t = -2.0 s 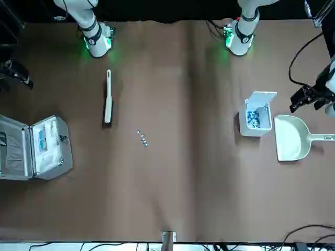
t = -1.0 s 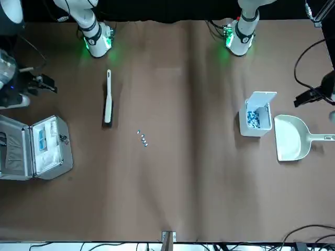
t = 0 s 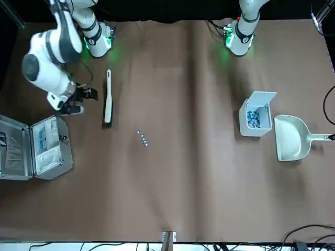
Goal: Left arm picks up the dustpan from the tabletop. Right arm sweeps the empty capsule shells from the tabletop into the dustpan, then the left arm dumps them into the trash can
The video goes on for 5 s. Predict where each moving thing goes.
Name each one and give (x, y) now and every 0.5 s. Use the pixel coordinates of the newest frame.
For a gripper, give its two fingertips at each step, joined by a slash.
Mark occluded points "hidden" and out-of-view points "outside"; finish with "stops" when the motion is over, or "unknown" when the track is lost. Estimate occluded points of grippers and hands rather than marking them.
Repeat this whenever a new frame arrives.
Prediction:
pale green dustpan: (296, 138) (296, 138) (296, 138) (296, 138) (296, 138) (296, 138) (296, 138) (296, 137) (299, 136) (305, 141) (298, 144)
left gripper: (97, 100)/(97, 95) (104, 97)/(106, 92) (112, 93)/(115, 89) (112, 89)/(117, 86) (110, 86)/(118, 84) (107, 85)/(116, 84) (107, 85)/(116, 84) (107, 85)/(114, 84) (106, 85)/(112, 85) stops
right gripper: (328, 136)/(331, 140) (325, 134)/(328, 146) (323, 132)/(324, 152) (320, 129)/(322, 150) (318, 127)/(320, 146) (319, 126)/(321, 143) (320, 128)/(321, 142) (321, 130)/(321, 141) (324, 132)/(324, 141) (333, 133)/(333, 143) outside

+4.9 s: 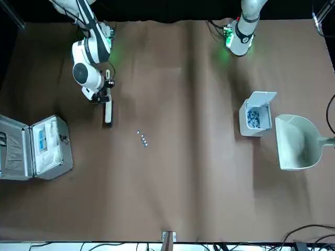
white hand brush: (108, 99) (108, 99) (108, 101) (102, 111) (96, 125) (97, 130) (105, 133) (118, 132) (126, 131) (132, 130) (137, 129)
pale green dustpan: (303, 142) (284, 148) (260, 150) (238, 149) (219, 143) (198, 136) (181, 132) (175, 136) (171, 138) (169, 139) (167, 140)
left gripper: (106, 85)/(111, 84) (106, 85)/(111, 84) (106, 87)/(111, 86) (101, 96)/(106, 96) (95, 110)/(100, 110) (97, 116)/(102, 116) (105, 120)/(110, 121) (118, 120)/(123, 121) (126, 119)/(132, 120) (132, 118)/(137, 119) (137, 117)/(142, 118)
right gripper: outside (310, 143)/(309, 155) (291, 145)/(290, 155) (267, 146)/(267, 155) (246, 142)/(245, 150) (221, 135)/(220, 141) (200, 131)/(200, 137) (192, 134)/(191, 140) (187, 136)/(187, 143) (185, 137)/(185, 143) (184, 138)/(183, 144)

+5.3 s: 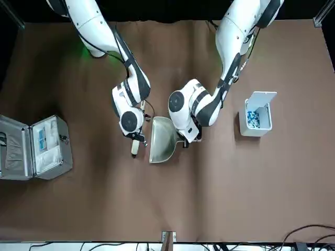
white hand brush: (139, 129) (144, 129) (149, 129) (153, 127) (156, 125) (160, 124) (162, 124) (161, 123) (158, 122) (149, 122) (129, 126)
pale green dustpan: (167, 140) (167, 140) (167, 140) (167, 140) (167, 140) (167, 140) (167, 140) (168, 142) (168, 144) (168, 146) (171, 150)
blue and white capsule shells: (144, 139) (147, 139) hidden hidden (159, 140) (162, 140) (163, 140) (163, 140) (163, 142) (164, 143) (171, 142)
left gripper: (139, 117)/(144, 118) (144, 115)/(149, 117) (149, 115)/(154, 116) (152, 113)/(157, 114) (155, 111)/(161, 112) (159, 110)/(165, 111) (161, 110)/(167, 111) (160, 110)/(165, 111) (158, 108)/(163, 109) (149, 105)/(155, 106) (129, 108)/(136, 109)
right gripper: (183, 138)/(183, 144) (183, 138)/(183, 144) (183, 138)/(183, 144) (183, 138)/(183, 144) (183, 138)/(183, 144) (183, 138)/(183, 144) (183, 138)/(183, 144) (184, 139)/(184, 145) (186, 141)/(185, 147) (187, 143)/(187, 150) (194, 148)/(193, 155)

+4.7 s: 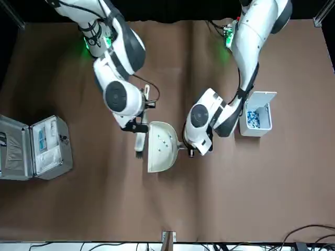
white hand brush: (143, 122) (117, 126) (98, 117) (104, 106) (112, 102) (114, 101) stops
pale green dustpan: (167, 147) (178, 151) (203, 145) (233, 138) (255, 138) (266, 141) (272, 143) (275, 143) (279, 143) (280, 140) (281, 137)
blue and white capsule shells: (164, 142) (180, 142) (209, 139) (239, 137) (261, 140) (270, 144) (274, 144) (276, 144) (278, 143) (280, 140) (282, 137)
left gripper: (143, 104)/(149, 105) (117, 109)/(124, 110) (97, 103)/(102, 103) (102, 94)/(108, 94) (109, 90)/(115, 90) (112, 91)/(117, 91) stops
right gripper: (188, 144)/(187, 151) (203, 150)/(202, 157) (231, 148)/(229, 157) (261, 149)/(258, 158) (286, 152)/(282, 162) (300, 152)/(295, 163) (304, 151)/(300, 162) (307, 149)/(303, 160) (309, 148)/(305, 159) (311, 145)/(308, 156) (314, 142)/(310, 152)

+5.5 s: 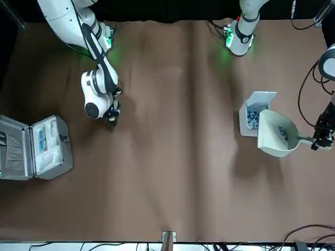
pale green dustpan: (283, 134) (287, 131) (288, 128) (288, 125) (284, 123) (281, 122) (280, 120) (280, 119) (279, 118) (279, 118) (283, 118)
blue and white capsule shells: (284, 134) (286, 127) (283, 121) (279, 115) (273, 113) (273, 113) (262, 115) (255, 118) stops
left gripper: (113, 92)/(118, 92) (113, 92)/(118, 92) (113, 91)/(118, 91) (113, 91)/(118, 91) (114, 90)/(120, 90) (113, 91)/(121, 91) (112, 92)/(122, 92) (111, 94)/(121, 94) (105, 111)/(110, 106) (82, 128)/(84, 123) (78, 134)/(79, 129)
right gripper: (317, 139)/(314, 149) (322, 133)/(320, 144) (324, 128)/(322, 138) (325, 123)/(323, 133) (318, 119)/(317, 128) (317, 115)/(317, 124) (315, 111)/(315, 120) (314, 109)/(314, 117) (313, 107)/(313, 116) (312, 107)/(313, 116) (317, 106)/(318, 115)

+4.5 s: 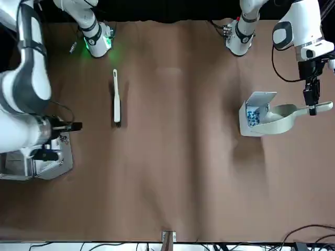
pale green dustpan: (278, 118) (283, 118) (283, 118) (278, 119) (279, 118) (285, 117) (296, 119) (304, 127) (304, 137) (304, 148) (302, 152)
left gripper: (81, 129)/(82, 124) (78, 134)/(78, 129) (60, 125)/(61, 120) (46, 122)/(49, 117) (30, 119)/(32, 114) (31, 123)/(33, 118) (32, 128)/(35, 123) (32, 131)/(34, 126) (29, 132)/(31, 127) (25, 133)/(27, 128) (16, 133)/(18, 127)
right gripper: (312, 107)/(312, 116) (317, 106)/(318, 115) (316, 108)/(316, 117) (310, 110)/(310, 119) (312, 110)/(312, 119) (321, 114)/(320, 124) outside outside outside (334, 151)/(334, 162) (333, 151)/(331, 162)

